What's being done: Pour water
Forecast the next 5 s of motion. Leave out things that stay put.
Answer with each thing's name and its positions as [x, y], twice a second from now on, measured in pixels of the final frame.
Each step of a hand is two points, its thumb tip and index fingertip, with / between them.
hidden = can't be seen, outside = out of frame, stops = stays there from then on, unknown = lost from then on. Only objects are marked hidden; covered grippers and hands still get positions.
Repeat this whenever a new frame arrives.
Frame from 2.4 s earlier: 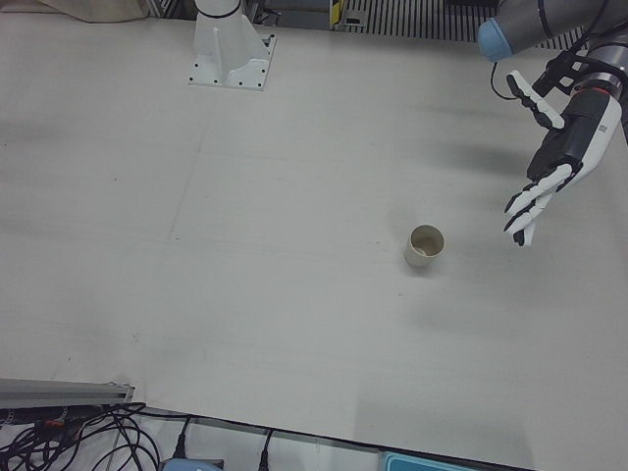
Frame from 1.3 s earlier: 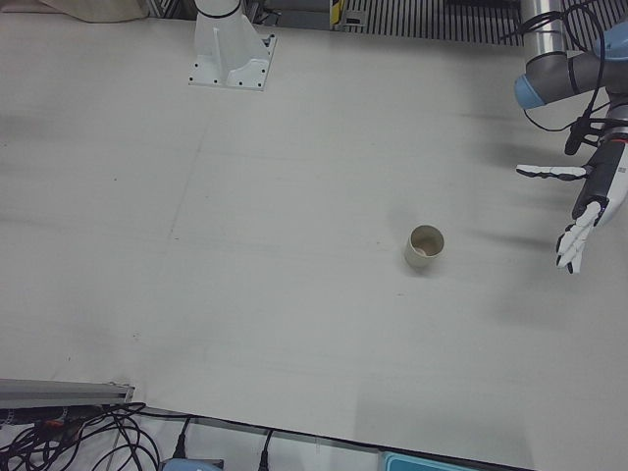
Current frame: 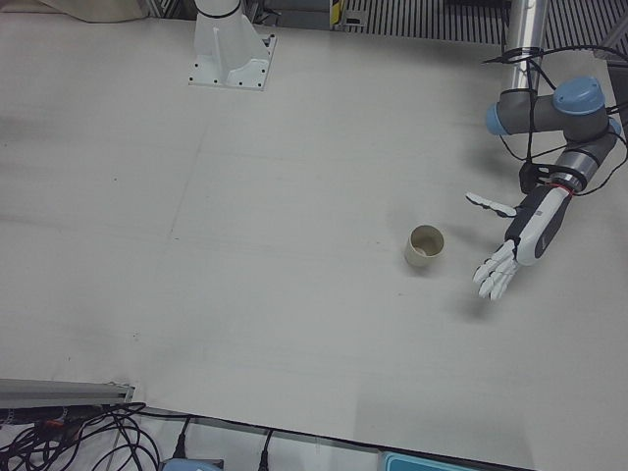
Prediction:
beige paper cup: [424, 245] [424, 245] [424, 245] [424, 245] [425, 245] [425, 245] [424, 244] [419, 242] [414, 240] [406, 236] [408, 232]
right five-fingered robot hand: [467, 196]/[475, 280] [450, 201]/[454, 282] [433, 205]/[433, 285] [416, 209]/[412, 287] [416, 212]/[412, 273] [416, 214]/[411, 259] [412, 218]/[409, 252] [405, 222]/[403, 250] [397, 225]/[398, 248] [389, 219]/[391, 243] [390, 215]/[392, 240]

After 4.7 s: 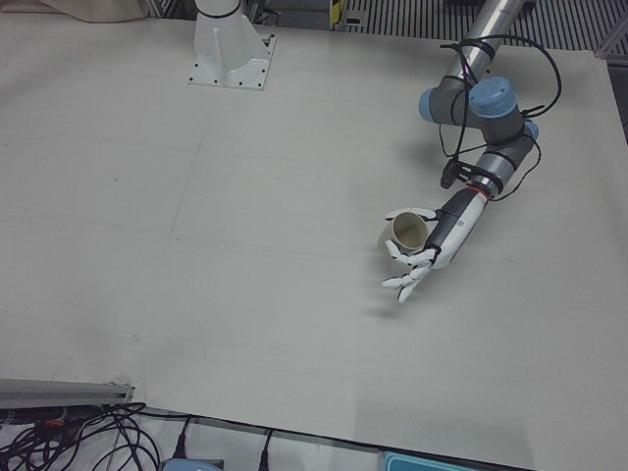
beige paper cup: [403, 234] [411, 231] [418, 229] [413, 223] [395, 214] [376, 205] [285, 183] [167, 156] [131, 147] [106, 140] [96, 134]
right five-fingered robot hand: [386, 217]/[388, 241] [393, 215]/[395, 239] [400, 212]/[403, 237] [395, 206]/[398, 231] [378, 197]/[378, 221] [360, 187]/[358, 212] [275, 168]/[267, 189] [163, 145]/[148, 162] [127, 137]/[111, 153] [102, 130]/[84, 146] [92, 124]/[73, 140]

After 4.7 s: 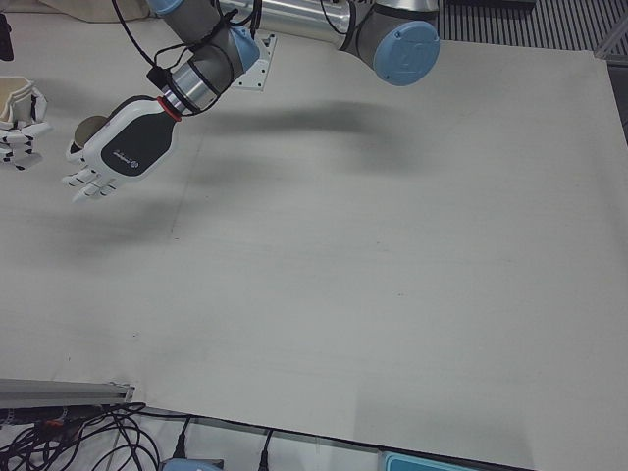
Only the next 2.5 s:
beige paper cup: [95, 137] [107, 134] [233, 155] [360, 176] [400, 198] [417, 221]
right five-fingered robot hand: [91, 128]/[73, 143] [102, 124]/[83, 140] [227, 139]/[209, 160] [352, 155]/[334, 179] [392, 176]/[376, 201] [409, 199]/[395, 224]

